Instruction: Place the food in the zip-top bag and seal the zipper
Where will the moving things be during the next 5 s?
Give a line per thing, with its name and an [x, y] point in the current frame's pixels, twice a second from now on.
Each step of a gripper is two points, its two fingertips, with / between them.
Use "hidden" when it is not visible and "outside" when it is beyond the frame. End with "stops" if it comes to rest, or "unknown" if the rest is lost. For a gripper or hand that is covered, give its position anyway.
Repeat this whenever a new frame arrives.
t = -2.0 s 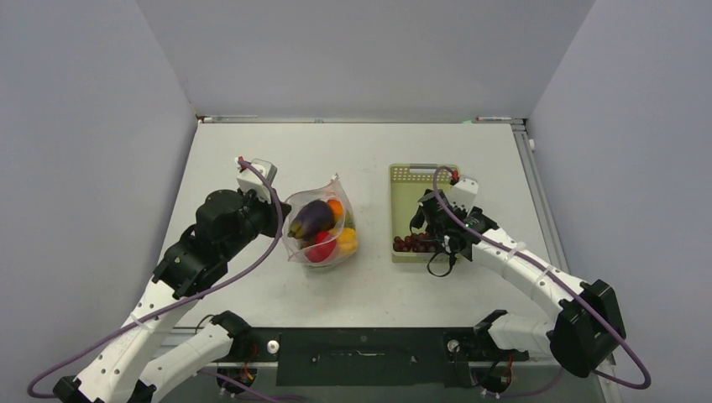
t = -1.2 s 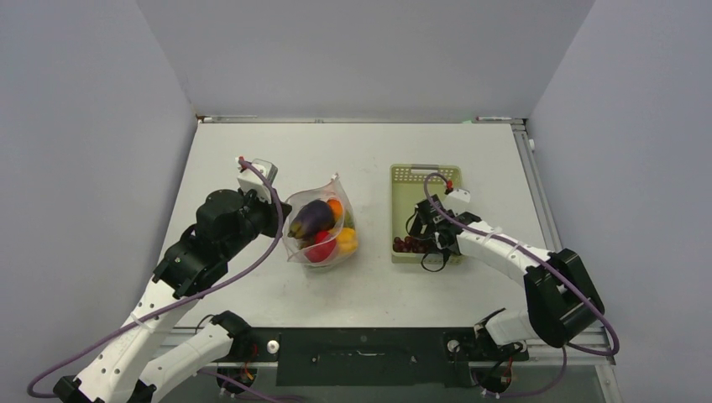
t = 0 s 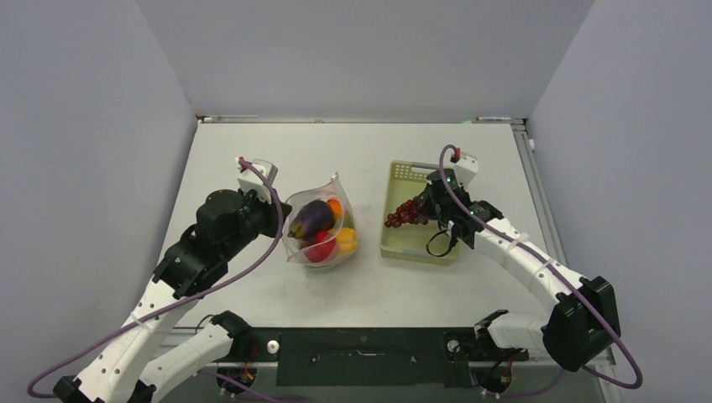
bunch of red grapes: [409, 210] [404, 188] [383, 174] [355, 174] [329, 183] [314, 191] [316, 199] [318, 208] [322, 218] [323, 230] [326, 232]
right gripper: [421, 203]/[425, 212] [413, 178]/[417, 188] [389, 164]/[393, 178] [356, 167]/[361, 180] [328, 179]/[335, 186] [308, 194]/[317, 194] [308, 203]/[318, 202] [308, 212]/[318, 210] [310, 220]/[325, 211] [306, 231]/[339, 189] [308, 212]/[359, 168]

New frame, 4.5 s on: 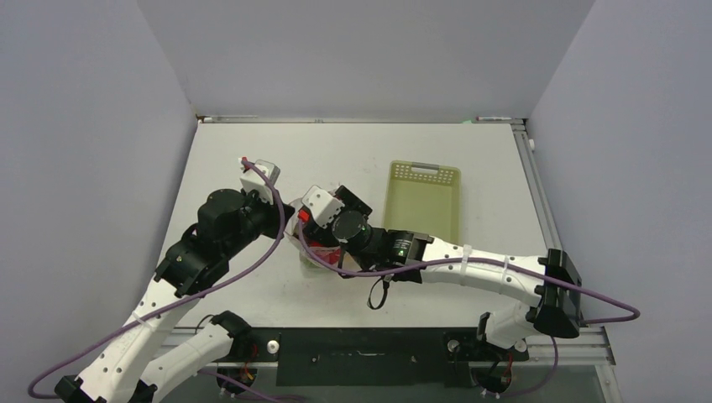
bunch of red grapes: [323, 230] [326, 232] [324, 243] [310, 253] [310, 255] [310, 256] [310, 256] [309, 257] [309, 257] [309, 253] [312, 261]
clear zip-top bag: [325, 236] [323, 233] [317, 237] [312, 245] [314, 245] [314, 246] [314, 246] [314, 247] [314, 247] [313, 244] [316, 251]
left gripper: [295, 208]/[295, 212] [295, 208]/[295, 212] [296, 209]/[296, 212] [297, 211]/[297, 214] [298, 212]/[298, 215] [298, 212]/[298, 215] [298, 212]/[298, 215] [298, 212]/[298, 215] [298, 212]/[298, 215] [298, 212]/[298, 215] [302, 217]/[305, 231]
right gripper: [306, 232]/[340, 187] [308, 211]/[360, 167] [321, 209]/[380, 160] [343, 243]/[383, 186] [340, 264]/[355, 230] [329, 261]/[338, 239] [325, 256]/[332, 238] [321, 252]/[324, 243] [319, 251]/[322, 246] [322, 243]/[325, 239] [325, 244]/[327, 239]

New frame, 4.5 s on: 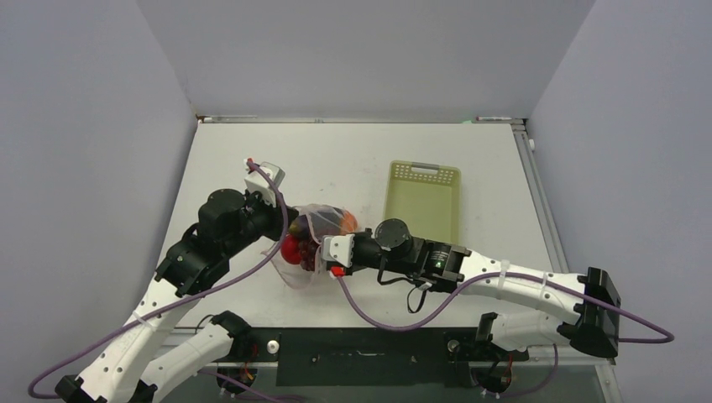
bunch of red grapes: [309, 253] [312, 262] [316, 271] [319, 279] [321, 284] [323, 285] [321, 288] [319, 292] [317, 297] stops
clear zip-top bag: [313, 244] [316, 251] [320, 259] [324, 267] [324, 271] [321, 273] [319, 277] [317, 281] [316, 286] stops
left gripper: [298, 212]/[298, 215] [302, 217]/[305, 232] [306, 223]/[312, 249] [310, 229]/[319, 266] [316, 235]/[324, 270] [326, 243]/[327, 259] [328, 253]/[328, 258] [327, 260]/[327, 263] [325, 263]/[325, 267] [325, 264]/[325, 270] [325, 261]/[324, 273]
right gripper: [323, 243]/[325, 238] [325, 244]/[327, 240] [327, 245]/[329, 241] [329, 247]/[331, 242] [332, 248]/[333, 244] [335, 250]/[336, 245] [340, 259]/[341, 243] [347, 274]/[348, 239] [342, 277]/[341, 245] [333, 274]/[332, 254] [332, 271]/[332, 258]

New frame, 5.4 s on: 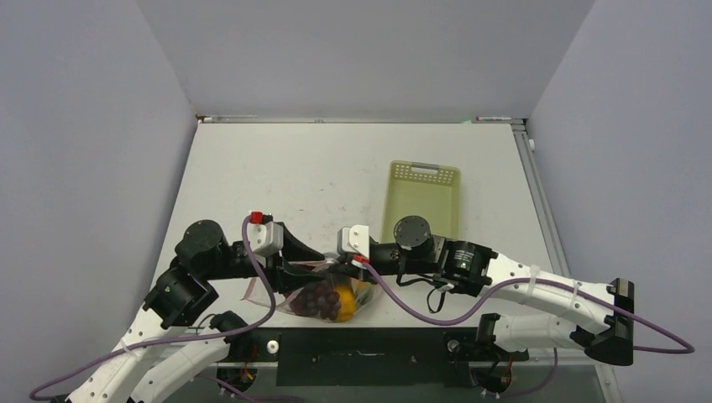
bunch of red grapes: [316, 301] [314, 299] [313, 297] [313, 297] [313, 297] [311, 297] [310, 297] [309, 297] [314, 292] [323, 285] [331, 278]
clear zip-top bag: [317, 289] [316, 289] [316, 288] [316, 288] [316, 288] [316, 289] [317, 290] [318, 290] [327, 286] [339, 279] [349, 272]
left gripper: [325, 257]/[324, 277] [326, 251]/[325, 271] [328, 245]/[327, 265] [329, 248]/[328, 264] [330, 250]/[329, 263] [331, 251]/[330, 262] [331, 252]/[330, 261] [331, 254]/[330, 261] [330, 251]/[330, 258] [329, 247]/[329, 255] [327, 244]/[328, 251]
right gripper: [330, 267]/[332, 262] [330, 266]/[331, 261] [329, 265]/[330, 261] [329, 265]/[330, 260] [329, 265]/[330, 260] [330, 264]/[331, 260] [331, 264]/[332, 259] [331, 263]/[332, 258] [342, 256]/[343, 252] [355, 247]/[356, 243] [370, 237]/[371, 233]

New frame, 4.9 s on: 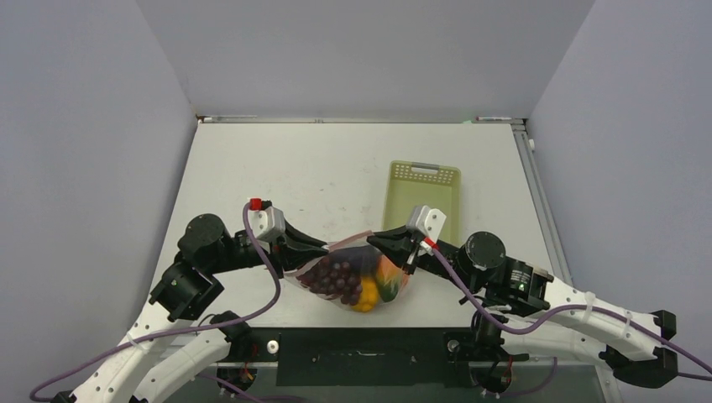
bunch of red grapes: [330, 278] [332, 277] [325, 282] [327, 284] [329, 284] [332, 285] [334, 282] [336, 275] [342, 269] [348, 262] [353, 257]
clear zip-top bag: [349, 273] [346, 269] [331, 274] [329, 278] [331, 280] [332, 283] [334, 282] [336, 277] [342, 271] [349, 264] [356, 260]
left gripper: [327, 244]/[328, 252] [323, 242]/[325, 249] [322, 247]/[324, 254] [325, 251]/[326, 258] [326, 252]/[327, 259] [327, 252]/[328, 259] [325, 250]/[326, 258] [317, 247]/[319, 255] [306, 246]/[308, 254] [295, 245]/[298, 253] [280, 234]/[296, 254]
right gripper: [367, 239]/[368, 235] [390, 222]/[394, 216] [374, 222]/[388, 203] [338, 255]/[349, 213] [337, 256]/[345, 228] [337, 257]/[341, 243] [342, 255]/[344, 249] [352, 248]/[354, 243] [360, 241]/[362, 237] [368, 234]/[370, 231] [368, 232]/[371, 229]

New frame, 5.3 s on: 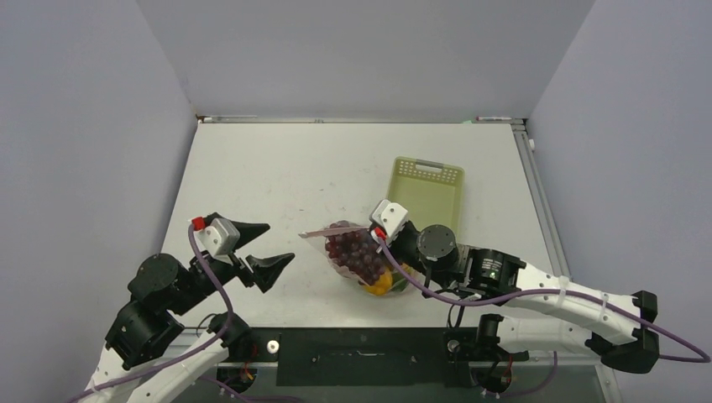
bunch of red grapes: [356, 254] [334, 238] [298, 220] [307, 231] [317, 243] [319, 249] [321, 253] [319, 244] [308, 232] hidden hidden
clear zip-top bag: [362, 257] [339, 244] [305, 225] [315, 234] [325, 244] [327, 249] [328, 252] [324, 243] [313, 218] [315, 199] [318, 180]
left gripper: [269, 226]/[295, 255] [259, 227]/[292, 254] [258, 216]/[290, 244] [271, 210]/[296, 248] [285, 205]/[301, 253] [301, 214]/[310, 246] [316, 222]/[318, 236] [319, 214]/[320, 220] [316, 182]/[319, 185] [323, 170]/[326, 173] [330, 158]/[333, 161]
right gripper: [368, 230]/[372, 227] [346, 215]/[349, 212] [305, 200]/[309, 195] [312, 207]/[314, 203] [320, 217]/[320, 212] [322, 222]/[322, 217] [325, 226]/[325, 219] [336, 222]/[339, 204] [359, 207]/[377, 177] [365, 210]/[383, 180] [371, 214]/[390, 183]

